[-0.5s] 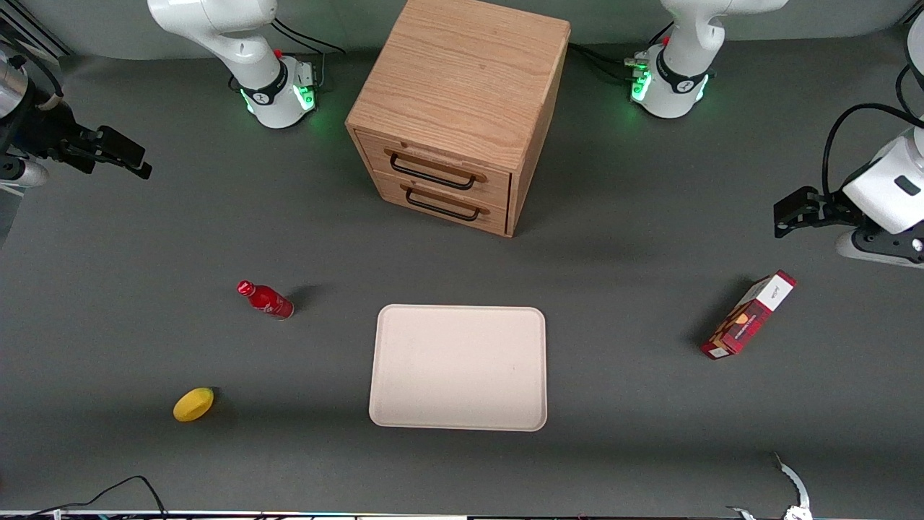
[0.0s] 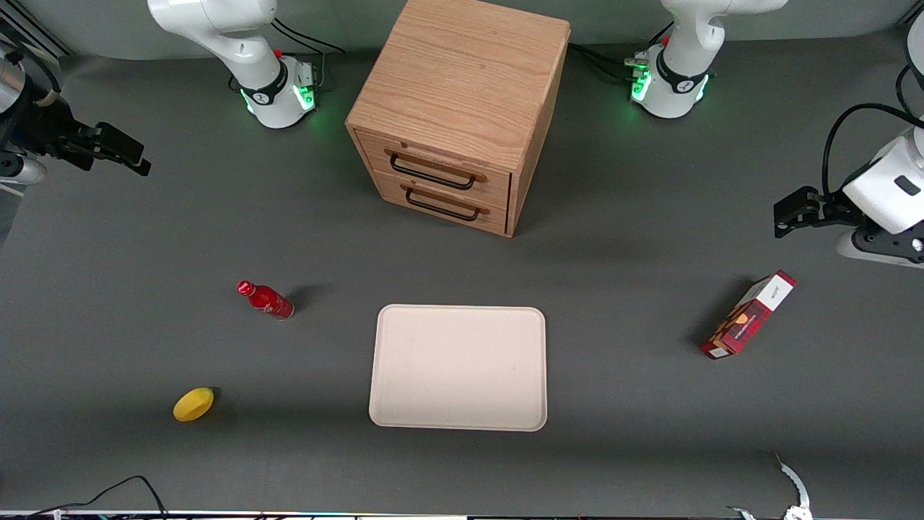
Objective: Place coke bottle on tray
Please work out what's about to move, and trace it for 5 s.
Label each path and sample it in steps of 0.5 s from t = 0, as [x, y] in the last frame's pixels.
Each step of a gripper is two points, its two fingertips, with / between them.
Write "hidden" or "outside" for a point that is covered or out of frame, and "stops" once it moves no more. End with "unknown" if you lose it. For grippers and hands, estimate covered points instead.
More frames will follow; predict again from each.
red coke bottle: [267, 300] [267, 300] [267, 300] [267, 300] [256, 295] [246, 289] [231, 281] [221, 280] [294, 329] [328, 351] [362, 373]
left gripper: [147, 172]/[149, 163] [185, 214]/[188, 205] [223, 257]/[227, 247] [261, 299]/[266, 289] [246, 292]/[250, 281] [231, 285]/[235, 274] [211, 275]/[215, 264] [195, 274]/[199, 262] [270, 330]/[275, 318] [308, 354]/[314, 342] [346, 377]/[353, 366]

